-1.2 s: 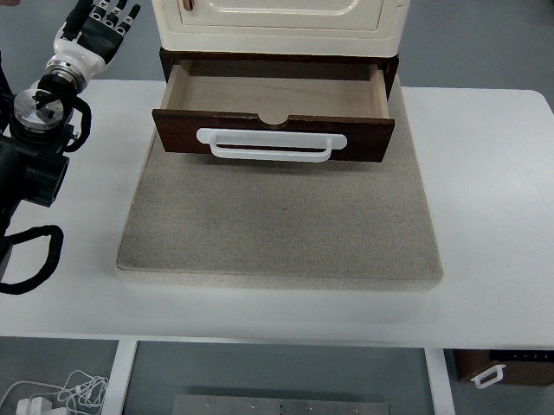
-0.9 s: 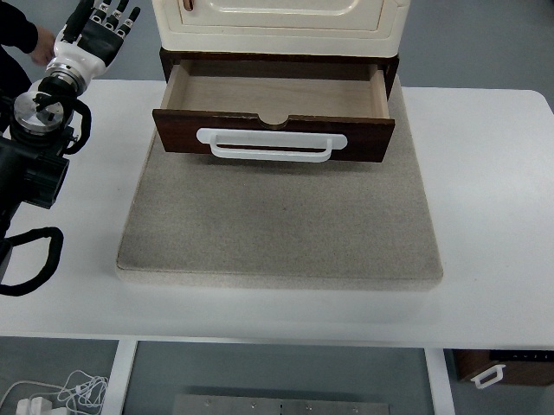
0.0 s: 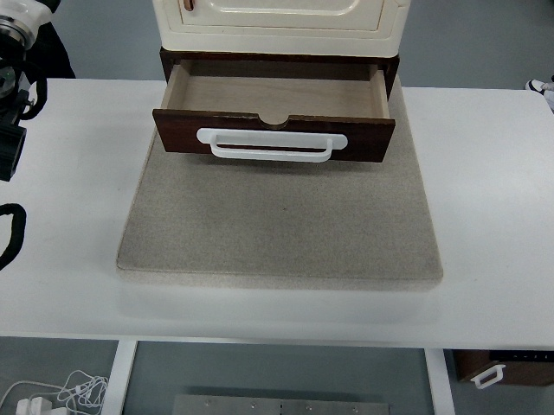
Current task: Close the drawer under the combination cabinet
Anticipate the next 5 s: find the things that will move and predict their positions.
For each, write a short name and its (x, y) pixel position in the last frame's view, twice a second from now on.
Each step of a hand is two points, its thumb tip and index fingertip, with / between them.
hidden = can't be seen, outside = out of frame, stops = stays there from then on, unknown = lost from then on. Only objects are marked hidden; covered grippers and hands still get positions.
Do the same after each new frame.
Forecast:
wooden drawer with white handle: (274, 112) (274, 112) (274, 112) (274, 112) (274, 112) (274, 112) (274, 112) (274, 112) (275, 105) (277, 94) (278, 85)
black and white robot hand: outside outside outside outside outside (386, 241)/(460, 165) (310, 279)/(381, 230) (282, 258)/(339, 213) (273, 229)/(323, 183) (265, 192)/(305, 146) (257, 162)/(291, 116)

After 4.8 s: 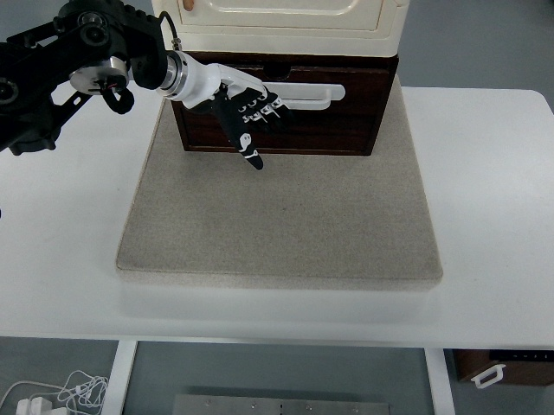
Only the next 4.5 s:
black and white robot hand: (261, 168)/(293, 122) (261, 154)/(296, 105) (300, 138)/(341, 81) outside outside outside outside outside (83, 0)/(98, 0) (126, 0)/(137, 0)

